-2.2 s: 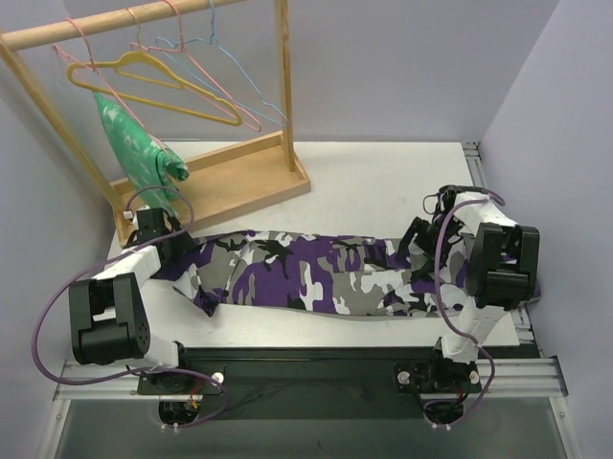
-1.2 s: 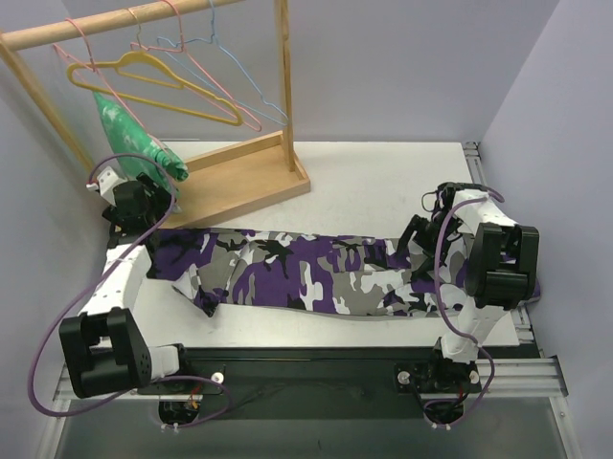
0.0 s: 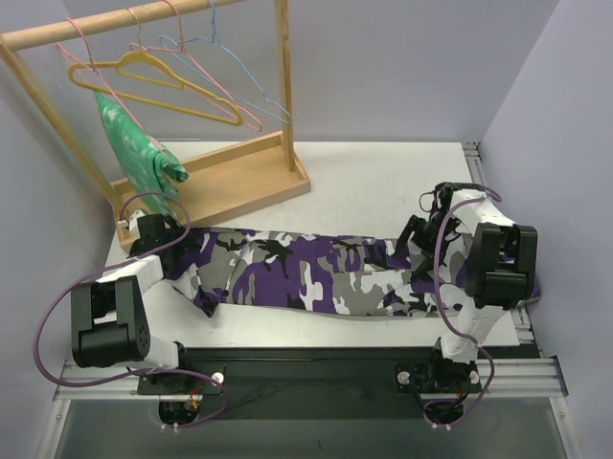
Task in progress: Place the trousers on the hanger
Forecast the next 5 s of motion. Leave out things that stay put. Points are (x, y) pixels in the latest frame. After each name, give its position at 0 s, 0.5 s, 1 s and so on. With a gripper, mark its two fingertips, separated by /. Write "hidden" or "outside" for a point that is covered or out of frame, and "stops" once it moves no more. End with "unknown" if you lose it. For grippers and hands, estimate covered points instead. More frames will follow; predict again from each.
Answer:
purple camouflage trousers: (330, 273) (330, 281) (330, 286) stops
left gripper: (194, 239)/(184, 252) (192, 252)/(181, 265) (202, 242)/(200, 266) (229, 246)/(217, 272) (238, 303)/(196, 312) (217, 319)/(190, 329) (201, 312)/(192, 318) (177, 297)/(171, 303) (153, 285)/(148, 292) (165, 276)/(153, 315) (173, 274)/(156, 317)

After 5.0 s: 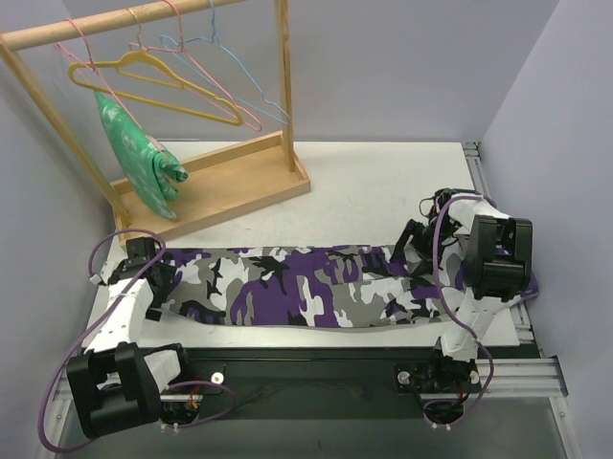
purple camouflage trousers: (330, 286) (330, 286) (330, 282) (325, 285) (325, 285) (325, 285) (324, 283) (324, 278) (323, 277) stops
left gripper: (173, 273)/(155, 317) (171, 295)/(165, 307) (155, 262)/(150, 269) (160, 250)/(153, 258) (162, 251)/(156, 258) (157, 249)/(151, 256) (150, 238)/(144, 245) (147, 225)/(141, 232) (146, 223)/(140, 231) (143, 218)/(138, 226) (146, 213)/(137, 224)
right gripper: (391, 260)/(412, 276) (391, 260)/(412, 276) (391, 260)/(412, 276) (392, 259)/(413, 276) (396, 256)/(417, 275) (397, 253)/(419, 272) (397, 252)/(420, 271) (409, 249)/(432, 267) (455, 242)/(471, 263) (499, 246)/(498, 271) (497, 252)/(498, 276)

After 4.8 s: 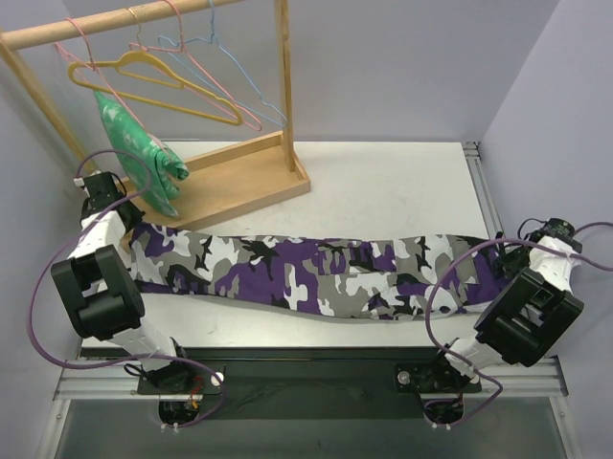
purple camouflage trousers: (320, 274) (320, 274) (320, 274) (318, 273) (317, 271) (317, 268) (316, 265) (303, 271) (301, 274) (301, 276) (302, 279)
left gripper: (145, 214)/(139, 223) (149, 209)/(131, 228) (200, 192)/(212, 225) (290, 215)/(286, 250) (323, 219)/(324, 254) (354, 221)/(361, 257) (385, 224)/(398, 260) (365, 198)/(352, 217) (381, 210)/(366, 228) (381, 217)/(370, 230) (380, 224)/(373, 233)
right gripper: (498, 249)/(499, 273) (494, 258)/(497, 280) (494, 267)/(497, 275) (494, 262)/(497, 270) (474, 243)/(477, 251) (453, 224)/(457, 231) (432, 205)/(436, 211) (400, 228)/(404, 237) (385, 239)/(390, 248) (384, 241)/(389, 250) (382, 243)/(387, 252)

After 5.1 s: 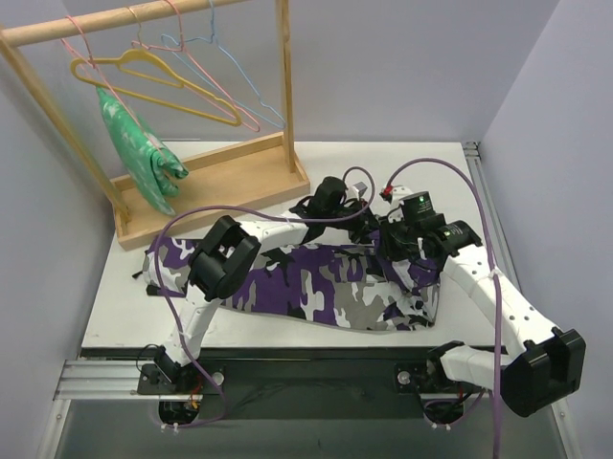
purple camouflage trousers: (302, 280) (294, 273) (287, 266) (271, 261) (255, 261) (246, 266) (242, 267) (258, 261) (291, 250) (306, 242) (290, 233)
left gripper: (380, 226)/(374, 233) (368, 214)/(363, 220) (355, 202)/(352, 207) (306, 201)/(303, 206) (248, 211)/(245, 216) (217, 230)/(213, 237) (207, 241)/(202, 249) (221, 238)/(216, 247) (260, 221)/(256, 230) (299, 196)/(296, 203) (286, 181)/(283, 187)
right gripper: (381, 244)/(387, 252) (392, 238)/(409, 249) (403, 233)/(430, 246) (391, 237)/(418, 251) (358, 251)/(381, 263) (334, 256)/(355, 268) (324, 258)/(337, 266) (345, 251)/(350, 254) (385, 238)/(394, 245) (406, 236)/(425, 251) (405, 230)/(422, 247)

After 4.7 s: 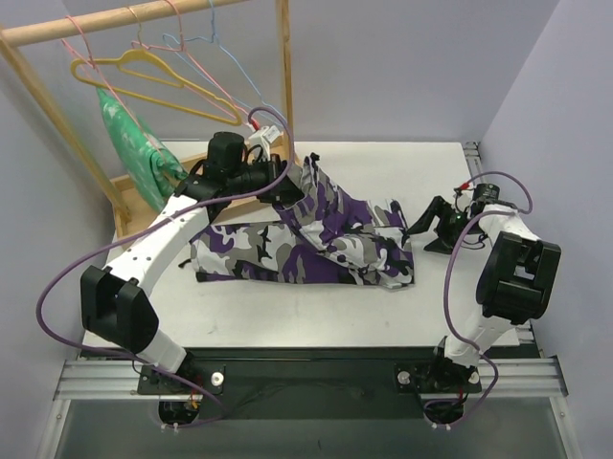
purple camouflage trousers: (307, 240) (274, 227) (252, 231) (242, 232) (233, 233) (226, 235) (241, 232) (296, 226) (319, 238) (321, 248) (315, 250)
left gripper: (304, 193)/(300, 200) (269, 169)/(267, 174) (252, 175)/(249, 180) (241, 175)/(238, 180) (227, 173)/(224, 178) (221, 173)/(218, 177) (230, 177)/(227, 183) (265, 191)/(262, 197) (266, 212)/(262, 220) (252, 233)/(247, 242) (238, 243)/(232, 252)
right gripper: (406, 233)/(425, 250) (404, 228)/(420, 245) (365, 218)/(380, 232) (325, 218)/(339, 230) (304, 219)/(317, 232) (293, 224)/(302, 233) (311, 223)/(315, 227) (382, 218)/(386, 222) (407, 231)/(415, 237) (402, 232)/(418, 250) (399, 233)/(413, 253)

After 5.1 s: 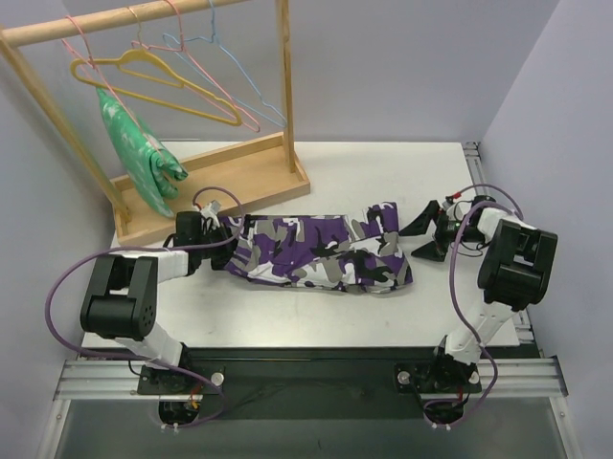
purple camouflage trousers: (314, 251) (312, 251) (304, 244) (302, 245) (307, 249) stops
green patterned garment: (142, 153) (142, 153) (142, 153) (140, 150) (137, 143) (155, 155) (142, 142) (140, 150) (158, 163) (159, 167) (159, 173)
yellow plastic hanger: (151, 80) (151, 80) (151, 80) (150, 80) (150, 79) (158, 81) (152, 79) (158, 79) (169, 81) (175, 80) (181, 80)
pink wire hanger: (110, 90) (110, 90) (110, 90) (108, 88) (108, 90) (119, 96) (109, 85) (106, 88) (122, 99) stops
left gripper: (236, 244)/(230, 253) (231, 244)/(226, 253) (233, 223)/(228, 231) (221, 218)/(218, 234) (198, 200)/(217, 231) (225, 206)/(239, 240) (247, 214)/(258, 248) (250, 216)/(263, 250) (259, 209)/(266, 245) (222, 130)/(238, 173) (180, 45)/(206, 95)
right gripper: (398, 233)/(412, 253) (377, 245)/(401, 260) (380, 251)/(389, 256) (379, 251)/(387, 255) (383, 245)/(402, 260) (388, 229)/(404, 240) (380, 248)/(392, 254) (373, 272)/(383, 275) (368, 260)/(388, 266) (366, 256)/(389, 261) (366, 254)/(389, 257)

